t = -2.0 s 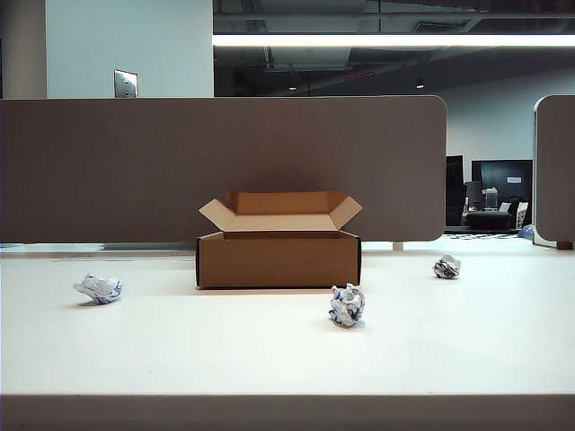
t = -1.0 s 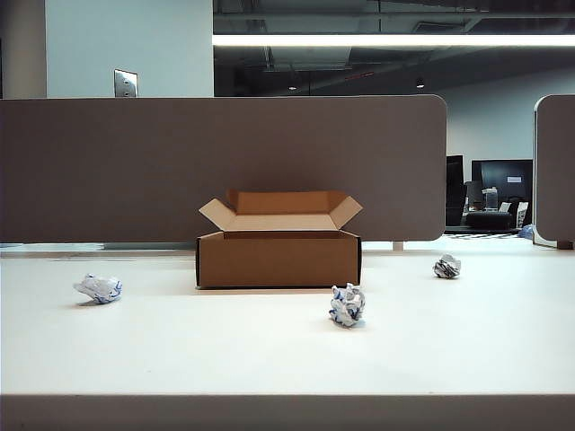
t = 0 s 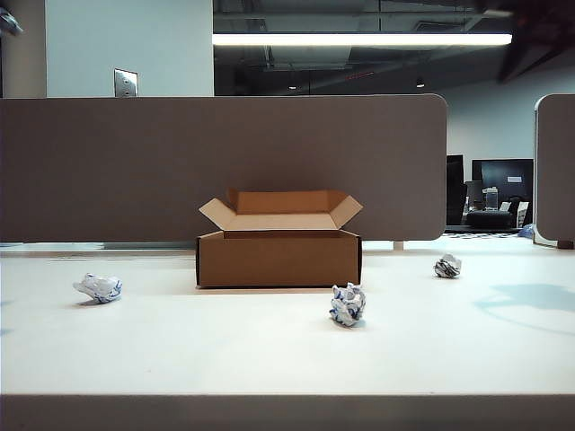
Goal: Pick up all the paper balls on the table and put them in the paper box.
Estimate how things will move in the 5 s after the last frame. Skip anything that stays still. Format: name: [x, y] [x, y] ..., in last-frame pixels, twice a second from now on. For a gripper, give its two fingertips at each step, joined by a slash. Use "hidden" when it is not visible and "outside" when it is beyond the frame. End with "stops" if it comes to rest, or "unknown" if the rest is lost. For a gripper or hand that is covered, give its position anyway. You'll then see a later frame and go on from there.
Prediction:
robot's left gripper: [12, 29]/[12, 29] [59, 122]/[77, 121] [62, 223]/[103, 218] [80, 245]/[126, 239] [75, 265]/[121, 270] [82, 284]/[128, 288] [90, 287]/[134, 291] [92, 286]/[135, 290] [92, 286]/[135, 290] [104, 286]/[125, 288] [95, 294]/[119, 296]
robot's right gripper: [502, 77]/[502, 77] [479, 134]/[480, 134] [475, 197]/[479, 197] [442, 194]/[484, 191] [449, 221]/[492, 216] [444, 251]/[486, 248] [445, 250]/[483, 248] [436, 257]/[472, 257] [432, 269]/[468, 270] [441, 269]/[451, 270] [445, 269]/[447, 269]

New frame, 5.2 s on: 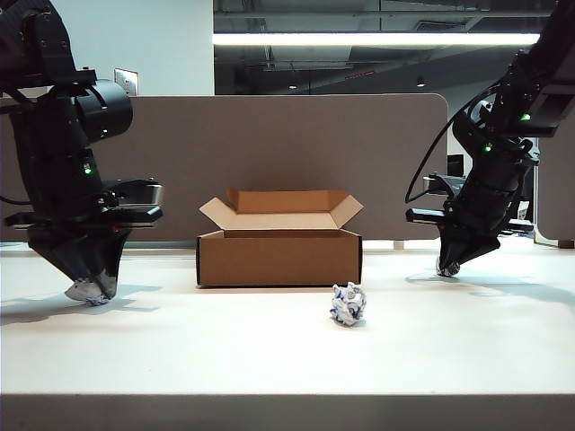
white and blue paper ball: [90, 291] [127, 250] [224, 144] hidden hidden hidden hidden hidden hidden hidden hidden
white and black paper ball: [448, 265] [419, 234] [338, 159] hidden hidden hidden hidden hidden hidden hidden hidden
white and blue paper ball: [347, 305] [347, 305] [347, 305] [347, 305] [347, 305] [347, 305] [344, 305] [340, 305] [333, 305] [309, 261] [293, 178]
robot's left gripper: [98, 296]/[112, 297] [107, 287]/[110, 287] [216, 147]/[236, 130] [242, 153]/[257, 133] [142, 106]/[143, 105] [5, 101]/[7, 100] outside outside outside outside [11, 28]/[16, 25]
robot's right gripper: [445, 269]/[447, 269] [442, 267]/[444, 267] [333, 154]/[335, 155] [308, 167]/[333, 184] [347, 85]/[377, 103] [344, 202]/[379, 204] [339, 285]/[378, 283] [333, 296]/[351, 296] [333, 321]/[351, 320] [324, 297]/[329, 296] [290, 152]/[294, 152]

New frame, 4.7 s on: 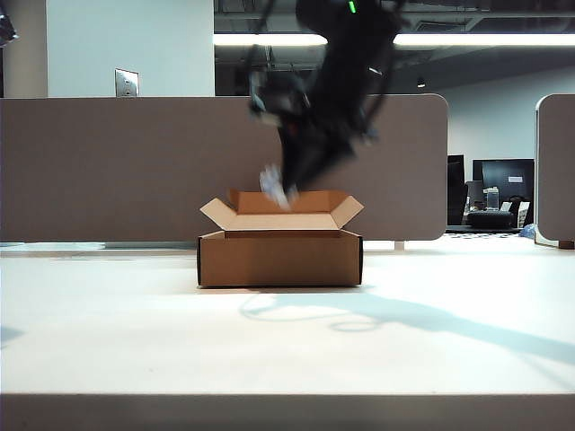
white and blue paper ball: [278, 187] [299, 174] hidden hidden hidden hidden hidden hidden hidden hidden hidden
robot's left gripper: outside [20, 22]/[25, 19] [29, 15]/[33, 12] outside outside outside outside outside outside outside outside
robot's right gripper: [284, 193]/[288, 193] [301, 195]/[318, 194] [295, 172]/[318, 172] [320, 43]/[334, 45] outside outside outside outside outside outside outside

